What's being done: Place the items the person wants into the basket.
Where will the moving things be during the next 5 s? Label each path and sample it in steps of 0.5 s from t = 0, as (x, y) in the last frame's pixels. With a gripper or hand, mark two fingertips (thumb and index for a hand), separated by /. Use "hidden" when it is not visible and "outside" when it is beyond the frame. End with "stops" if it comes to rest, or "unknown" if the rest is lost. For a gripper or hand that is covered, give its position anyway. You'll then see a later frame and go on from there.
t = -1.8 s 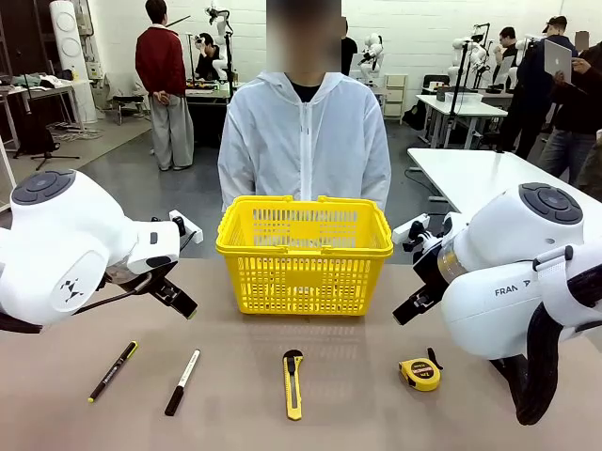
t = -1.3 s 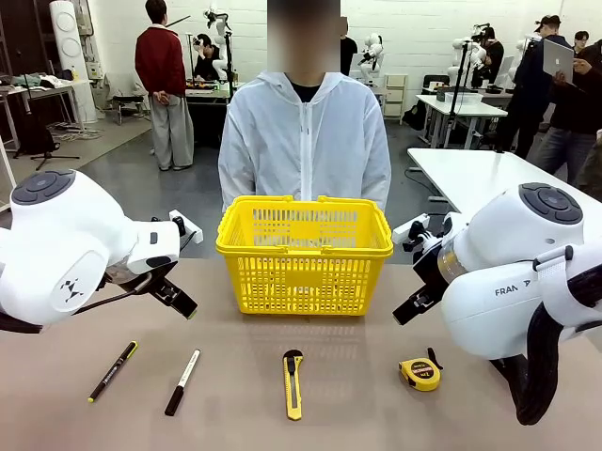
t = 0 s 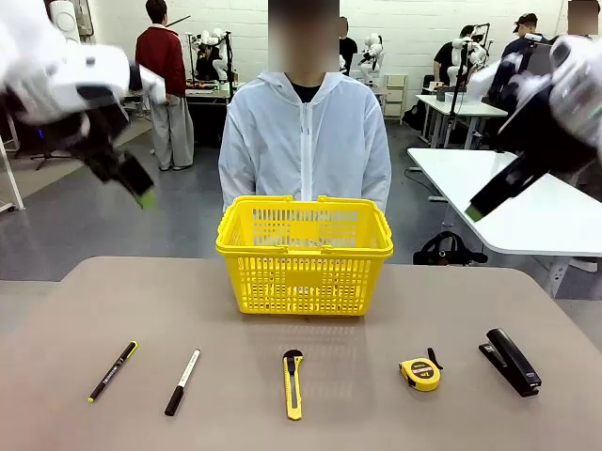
hand on the right: outside outside outside outside outside outside outside outside (473, 265)/(492, 286) (468, 260)/(488, 280) (461, 264)/(483, 284)
robot's left gripper: (149, 210)/(114, 188) (148, 167)/(111, 145) (148, 171)/(116, 153) (33, 144)/(36, 147) outside outside stops
robot's right gripper: (506, 192)/(467, 220) (517, 163)/(476, 190) (523, 166)/(483, 190) outside/(583, 195) outside outside outside outside outside outside (566, 277)/(528, 280)

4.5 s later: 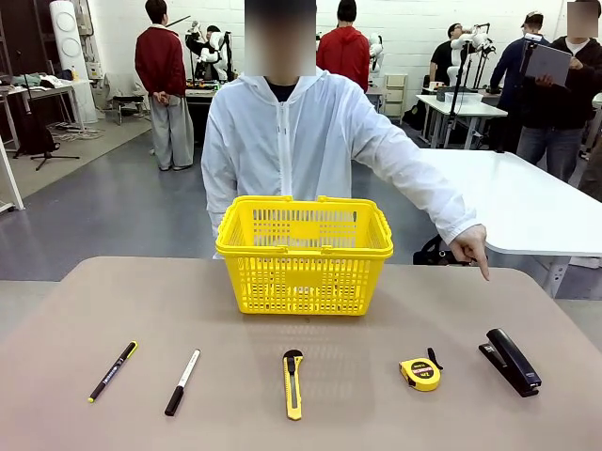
black stapler: (510, 362) (510, 362) (510, 362) (510, 362) (512, 362) (516, 363) (521, 354) (530, 305) (524, 241) (461, 189) (373, 196)
hand on the right: (468, 260)/(488, 280) (461, 264)/(483, 284) (459, 265)/(480, 284) (458, 266)/(479, 287) (458, 267)/(479, 289) outside outside outside outside outside outside
robot's right gripper: outside (566, 277)/(528, 280) (545, 330)/(512, 336) (527, 333)/(496, 341) (520, 337)/(489, 347) (509, 350)/(503, 352) (508, 351)/(505, 352) (514, 332)/(503, 335) (522, 209)/(511, 213) (457, 175)/(447, 179) (361, 184)/(353, 189)

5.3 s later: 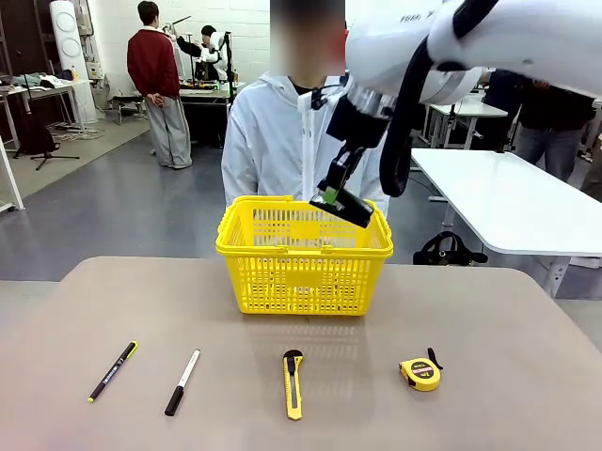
black stapler: (342, 206) (329, 220) (329, 220) (329, 220) (319, 235) (308, 250) (306, 267) (307, 285) stops
robot's right gripper: (335, 195)/(329, 200) (320, 212)/(315, 217) (321, 211)/(315, 217) (320, 212)/(315, 218) (310, 226)/(307, 233) (297, 247)/(295, 254) (299, 240)/(295, 257) (300, 239)/(295, 257) (308, 211)/(302, 229) (396, 139)/(377, 157) (512, 179)/(488, 200)

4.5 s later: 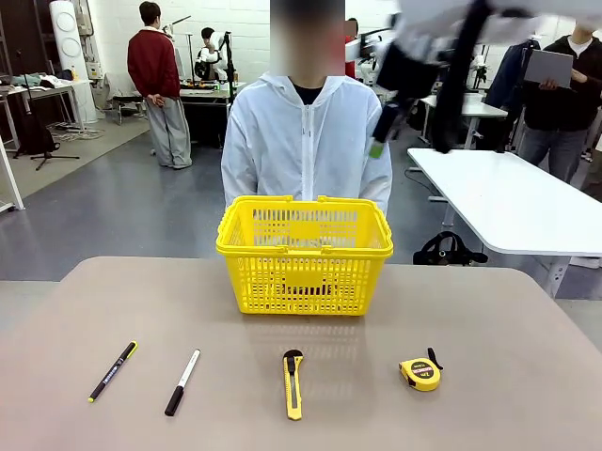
hand on the right: outside outside outside outside outside outside (416, 259)/(425, 274) (412, 275)/(423, 302) (411, 270)/(424, 294) (409, 270)/(422, 296) (408, 274)/(421, 299)
robot's right gripper: (396, 139)/(377, 157) (512, 179)/(488, 200) (595, 157)/(568, 170) outside outside outside outside outside (588, 201)/(554, 205) (488, 282)/(442, 294) (464, 302)/(421, 314)

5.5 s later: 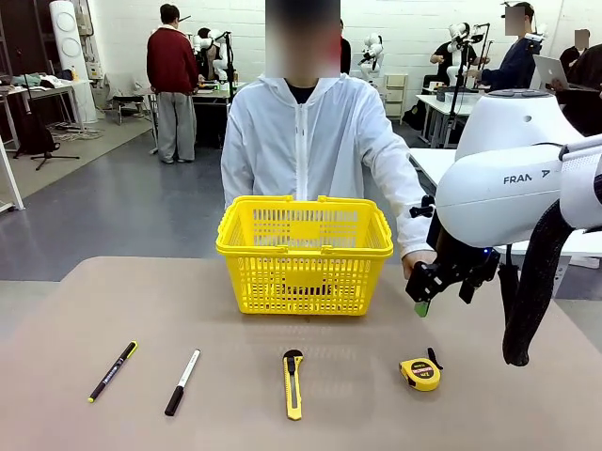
yellow tape measure: (421, 373) (421, 373) (421, 373) (421, 373) (421, 373) (423, 371) (429, 362) (435, 352) (427, 303) (396, 194) (356, 199)
robot's right gripper: (464, 302)/(420, 314) (461, 304)/(419, 317) (450, 341)/(410, 359) (435, 358)/(398, 377) (440, 361)/(403, 378) (439, 365)/(403, 382) (423, 376)/(413, 380) (430, 368)/(406, 380) (466, 306)/(437, 322) (430, 177)/(402, 195) (340, 186)/(322, 199)

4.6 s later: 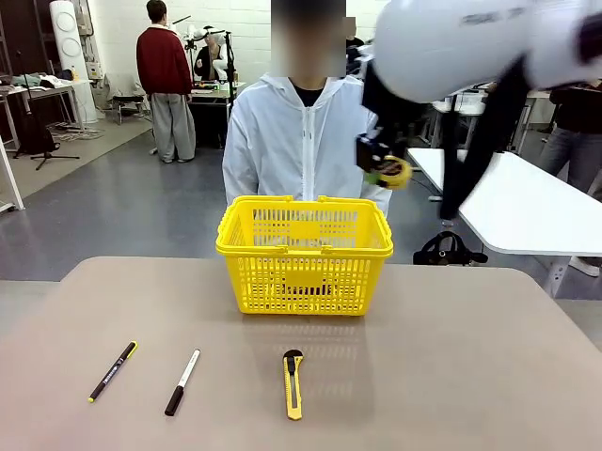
yellow tape measure: (390, 172) (348, 205) (314, 232) (315, 234) (318, 248) (318, 257) (334, 290) (338, 298) stops
robot's right gripper: (405, 167)/(380, 184) (332, 197)/(315, 209) (318, 230)/(302, 241) (319, 230)/(303, 241) (324, 244)/(308, 255) (325, 248)/(309, 259) (329, 244)/(306, 259) (354, 199)/(328, 214) (489, 196)/(462, 205) (584, 210)/(568, 219) (590, 217)/(573, 222)

